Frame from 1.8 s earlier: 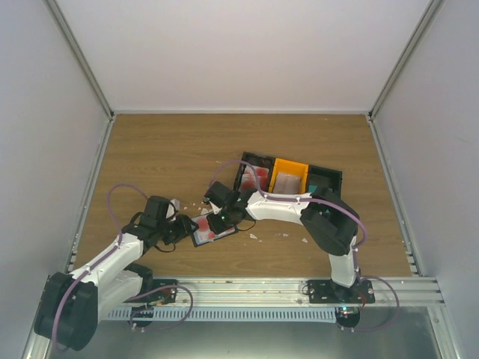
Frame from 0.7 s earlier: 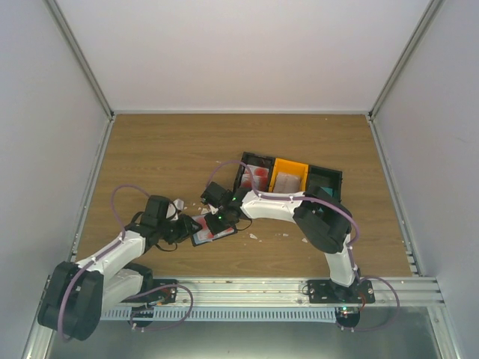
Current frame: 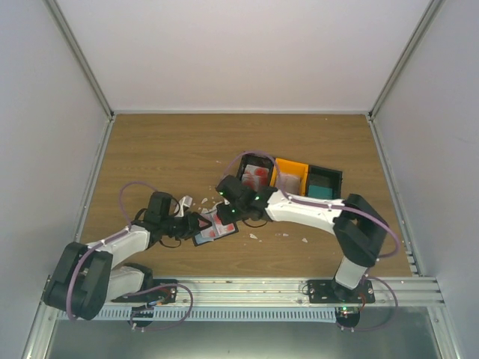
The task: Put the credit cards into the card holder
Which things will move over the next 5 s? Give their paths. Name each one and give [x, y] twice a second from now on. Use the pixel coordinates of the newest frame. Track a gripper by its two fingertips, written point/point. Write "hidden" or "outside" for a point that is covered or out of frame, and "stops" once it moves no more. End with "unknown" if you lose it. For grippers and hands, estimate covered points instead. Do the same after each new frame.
joined black and orange card bins: [287, 186] [287, 186] [287, 186] [287, 186] [287, 186] [285, 185] [272, 181] [262, 177] stops
teal credit card: [320, 196] [320, 196] hidden [320, 200] [320, 200] hidden hidden [292, 198] stops
robot's left gripper: [204, 228]/[211, 224] [215, 225]/[225, 219] [216, 214]/[226, 209] [209, 211]/[221, 206] [209, 211]/[221, 207] [208, 212]/[220, 207] [208, 213]/[220, 208] [214, 213]/[226, 209] [235, 205]/[244, 202] [240, 194]/[246, 192] [242, 192]/[248, 190]
robot's right gripper: [219, 215]/[225, 213] [253, 197]/[263, 196] [275, 185]/[287, 185] [306, 193]/[315, 194] [309, 190]/[314, 191] [312, 201]/[317, 201] [289, 199]/[295, 199] [283, 183]/[291, 181] [280, 191]/[288, 187] [280, 196]/[288, 192] [280, 195]/[287, 192]

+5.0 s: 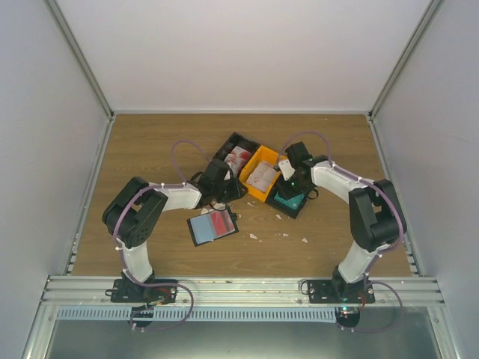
teal credit card: [290, 197] [290, 200] [290, 202] [289, 203] [285, 203] [277, 195] [257, 180] [245, 183] [228, 193] [210, 205] [207, 220]
robot's left gripper: [242, 192]/[248, 190] [247, 191]/[252, 189] [247, 191]/[253, 189] [249, 183]/[255, 181] [243, 184]/[249, 183] [234, 186]/[245, 185] [232, 190]/[241, 192] [237, 190]/[239, 192] [232, 191]/[232, 191] [206, 210]/[207, 210] [205, 224]/[206, 224]
robot's right gripper: [280, 195]/[287, 192] [275, 202]/[281, 199] [274, 205]/[282, 202] [272, 207]/[279, 204] [276, 199]/[276, 199] [280, 187]/[280, 187] [260, 174]/[260, 174] [251, 177]/[251, 177] [248, 186]/[252, 184] [236, 208]/[248, 204] [230, 224]/[241, 218]

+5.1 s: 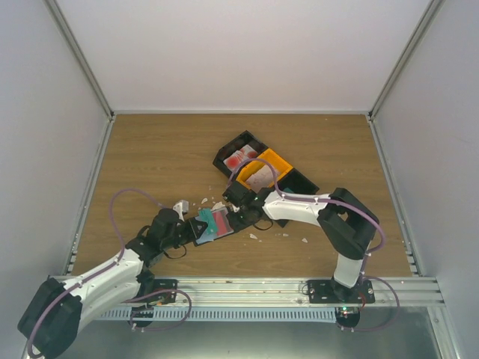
robot's left gripper: [205, 224]/[206, 224] [203, 224]/[204, 224] [206, 226]/[206, 225] [207, 228]/[208, 228] [213, 229]/[213, 229] [213, 228]/[214, 228] [213, 228]/[213, 227] [210, 226]/[210, 226] [213, 227]/[213, 227] [212, 228]/[212, 228] [216, 226]/[216, 226]

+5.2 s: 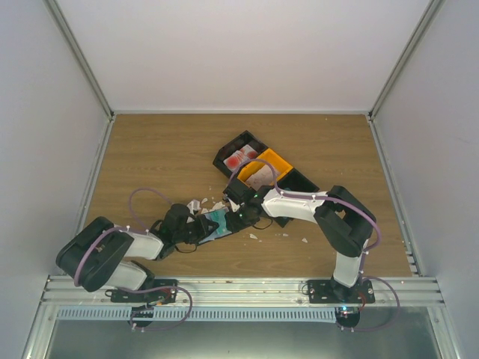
teal credit card: [216, 222] [217, 222] [219, 222] [219, 223] [220, 223] [220, 223] [220, 222] [223, 220] [227, 220] stops
robot's left gripper: [217, 226]/[218, 225] [217, 226]/[219, 225] [219, 227]/[221, 225] [216, 229]/[218, 228] [219, 229]/[221, 228] [216, 232]/[220, 230] [217, 230]/[219, 229] [220, 228]/[222, 227] [219, 227]/[227, 226] [209, 210]/[224, 208] [206, 205]/[220, 203]
robot's right gripper: [228, 229]/[237, 225] [227, 229]/[237, 225] [226, 229]/[238, 224] [231, 227]/[240, 224] [230, 228]/[238, 224] [231, 225]/[239, 222] [230, 226]/[240, 222] [229, 226]/[239, 223] [231, 215]/[242, 211] [258, 190]/[272, 186] [280, 196]/[291, 194]

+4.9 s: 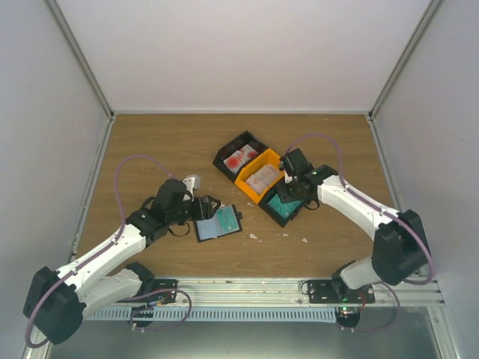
teal credit card: [284, 204] [284, 206] [280, 207] [277, 209] [276, 210] stops
robot's left gripper: [205, 204]/[220, 203] [216, 209]/[228, 207] [231, 212]/[239, 210] [244, 215]/[249, 214] [250, 215]/[253, 215] [253, 216]/[256, 215] [256, 216]/[259, 216] [253, 211]/[256, 210] [243, 212]/[247, 212] stops
robot's right gripper: [281, 194]/[291, 192] [275, 202]/[286, 199] [274, 204]/[279, 203] [272, 206]/[276, 205] [270, 207]/[272, 206] [264, 211]/[268, 210] [263, 214]/[269, 211] [262, 214]/[273, 209] [257, 221]/[266, 217] stops

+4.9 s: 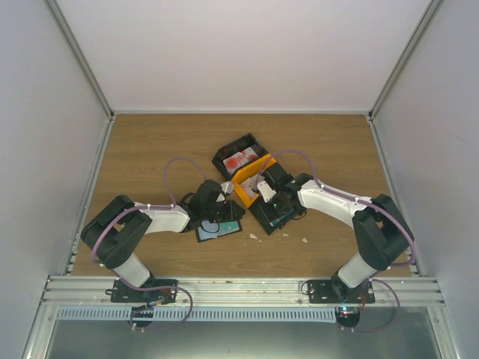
teal credit card: [275, 213] [275, 213] [275, 213] [274, 213] [273, 212] [272, 210] [251, 202] [241, 201] [240, 203] [239, 206] [233, 213]
robot's left gripper: [241, 212]/[244, 211] [241, 212]/[244, 211] [241, 212]/[244, 211] [241, 212]/[244, 211] [241, 212]/[244, 211] [240, 210]/[244, 209] [230, 190]/[240, 193] [233, 196]/[235, 199] [234, 199]/[234, 199] [234, 202]/[234, 202] [217, 198]/[226, 199]
robot's right gripper: [258, 219]/[265, 216] [259, 218]/[264, 215] [260, 216]/[263, 214] [261, 216]/[263, 215] [262, 214]/[263, 214] [268, 207]/[268, 207] [246, 197]/[246, 197] [239, 203]/[239, 203] [245, 212]/[246, 208] [244, 207]/[244, 207] [243, 205]/[243, 205]

